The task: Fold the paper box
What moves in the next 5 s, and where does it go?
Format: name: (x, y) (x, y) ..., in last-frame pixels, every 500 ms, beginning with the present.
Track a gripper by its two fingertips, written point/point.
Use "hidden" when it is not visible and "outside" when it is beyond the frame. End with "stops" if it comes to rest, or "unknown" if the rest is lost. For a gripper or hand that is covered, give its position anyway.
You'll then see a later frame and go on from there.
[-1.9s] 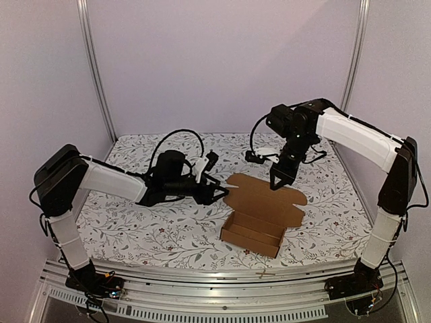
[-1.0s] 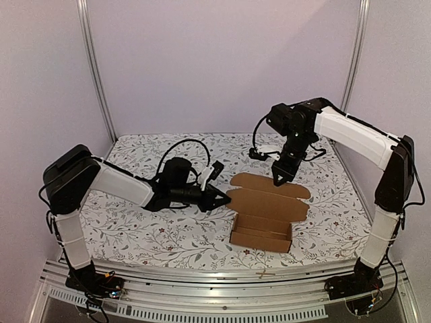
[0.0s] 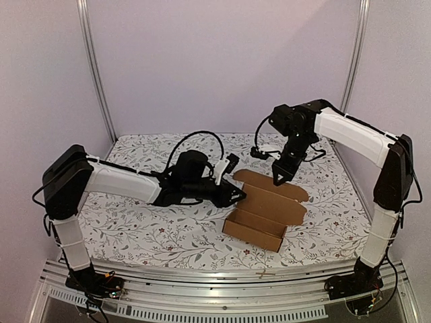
brown cardboard box: (265, 211) (263, 208) (258, 205) (257, 210) (259, 218) (261, 220) (259, 215) (252, 199) (251, 186) (250, 179) (250, 178)
robot's left gripper: (240, 193)/(246, 197) (205, 178)/(212, 182) (214, 182)/(220, 187) (229, 190)/(231, 198) (236, 199)/(236, 206) (239, 203)/(239, 206) (238, 204)/(238, 204) (224, 186)/(224, 186) (222, 176)/(222, 176) (221, 174)/(221, 174) (224, 175)/(224, 175)
robot's right gripper: (275, 184)/(276, 184) (278, 180)/(278, 179) (275, 182)/(275, 182) (272, 183)/(272, 183) (274, 193)/(274, 193) (271, 192)/(271, 191) (272, 186)/(271, 182) (291, 175)/(293, 171) (283, 171)/(286, 168) (277, 170)/(278, 169) (273, 174)/(277, 169)

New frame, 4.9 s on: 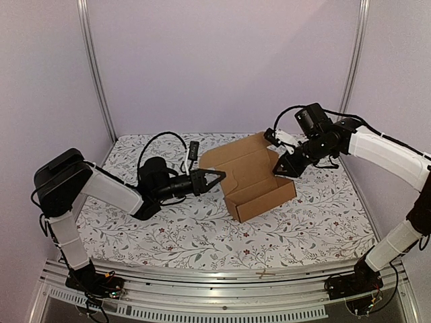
brown cardboard box: (251, 177) (246, 185) (244, 186) (244, 186) (243, 187) (242, 188) (241, 188) (248, 195) (248, 186) (241, 179) (236, 179)
robot's left gripper: (225, 175)/(225, 175) (214, 176)/(214, 176) (214, 179)/(214, 179) (214, 177)/(214, 178) (215, 180)/(215, 180) (216, 182)/(216, 182) (210, 176)/(212, 177) (185, 165)/(197, 172) (188, 160)/(202, 165) (196, 159)/(210, 165) (201, 143)/(214, 150)
robot's right gripper: (273, 173)/(276, 169) (298, 151)/(304, 146) (285, 159)/(287, 157) (278, 168)/(277, 166) (275, 174)/(272, 172) (268, 176)/(267, 176) (266, 175)/(266, 175) (272, 185)/(272, 184) (271, 172)/(271, 172) (262, 175)/(262, 174) (263, 176)/(263, 174)

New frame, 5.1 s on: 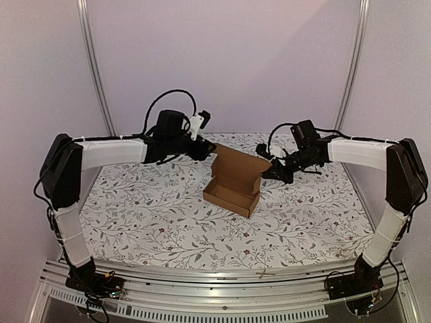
brown cardboard box: (236, 180) (236, 180) (233, 182) (233, 184) (234, 189) (231, 192) (230, 193) (229, 195) (229, 202) (229, 208) (227, 209)
robot's left gripper: (202, 140)/(215, 148) (212, 149)/(215, 153) (210, 157)/(210, 157) (209, 161)/(209, 161) (209, 169)/(209, 169) (203, 174)/(209, 177) (204, 179)/(208, 180) (205, 183)/(206, 183) (205, 190)/(205, 190) (193, 207)/(199, 210) (171, 184)/(178, 187)
robot's right gripper: (263, 177)/(263, 175) (262, 179)/(263, 177) (260, 182)/(260, 178) (258, 184)/(259, 179) (259, 191)/(260, 186) (259, 191)/(260, 186) (258, 191)/(260, 186) (256, 193)/(258, 188) (256, 204)/(256, 197) (258, 214)/(257, 203) (254, 222)/(252, 209)

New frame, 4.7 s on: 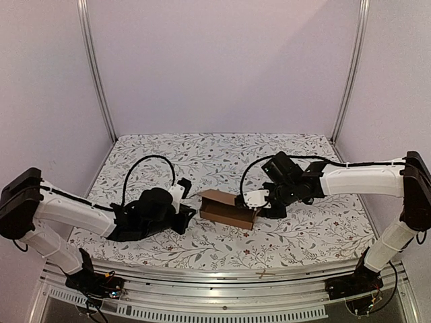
brown cardboard box: (228, 209) (227, 209) (227, 209) (229, 209) (228, 208) (228, 208) (228, 208) (228, 208) (228, 208) (228, 208) (239, 208)
robot's left gripper: (190, 209)/(195, 212) (187, 163)/(194, 165) (210, 205)/(212, 206) (215, 207)/(217, 208) (213, 203)/(216, 204) (204, 199)/(213, 204) (184, 184)/(197, 189) (196, 190)/(207, 198) (198, 176)/(211, 182) (216, 176)/(227, 181) (202, 201)/(211, 205)
robot's right gripper: (258, 216)/(256, 204) (253, 222)/(250, 210) (255, 221)/(253, 207) (276, 224)/(273, 202) (251, 197)/(256, 185) (250, 205)/(256, 195) (257, 189)/(262, 174) (253, 198)/(257, 185) (257, 208)/(258, 193) (258, 237)/(253, 219) (267, 217)/(266, 205)

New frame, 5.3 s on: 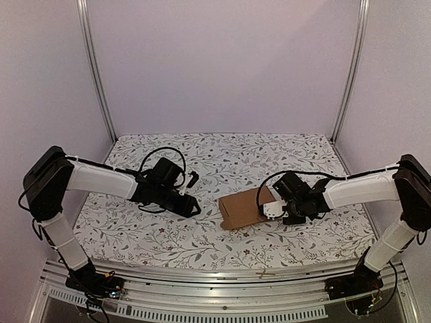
brown cardboard box: (249, 208) (254, 199) (256, 202) (259, 212) (258, 213) (257, 214) (257, 215) (257, 215) (239, 218) (226, 220) (222, 221)
robot's left gripper: (191, 209)/(200, 212) (225, 156)/(237, 160) (230, 187)/(239, 192) (232, 197)/(242, 204) (230, 200)/(240, 206) (230, 200)/(240, 206) (221, 201)/(232, 206) (223, 208)/(232, 213) (204, 201)/(215, 209) (200, 194)/(212, 202) (206, 202)/(217, 208)
robot's right gripper: (288, 216)/(287, 200) (294, 216)/(293, 195) (300, 224)/(300, 202) (291, 190)/(297, 175) (282, 205)/(289, 201) (281, 218)/(287, 214) (280, 217)/(285, 214) (280, 217)/(286, 214) (265, 212)/(269, 207) (245, 205)/(245, 198) (257, 214)/(260, 206)

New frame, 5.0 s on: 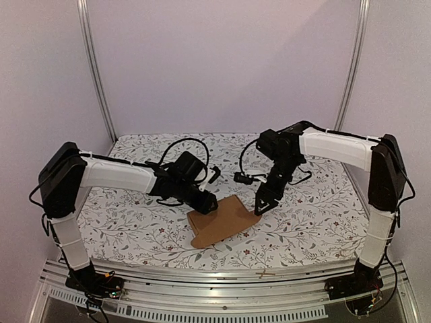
robot's left gripper: (206, 202)/(217, 208) (208, 204)/(219, 209) (209, 205)/(220, 210) (210, 206)/(222, 211) (205, 206)/(218, 212) (192, 203)/(205, 209) (200, 208)/(210, 215) (221, 207)/(230, 214) stops
robot's right gripper: (257, 214)/(260, 206) (255, 222)/(260, 215) (252, 226)/(257, 222) (250, 216)/(255, 218) (261, 203)/(267, 202) (240, 206)/(243, 205) (233, 194)/(238, 191) (255, 202)/(260, 198) (250, 209)/(255, 205) (249, 217)/(254, 216) (248, 219)/(252, 221)

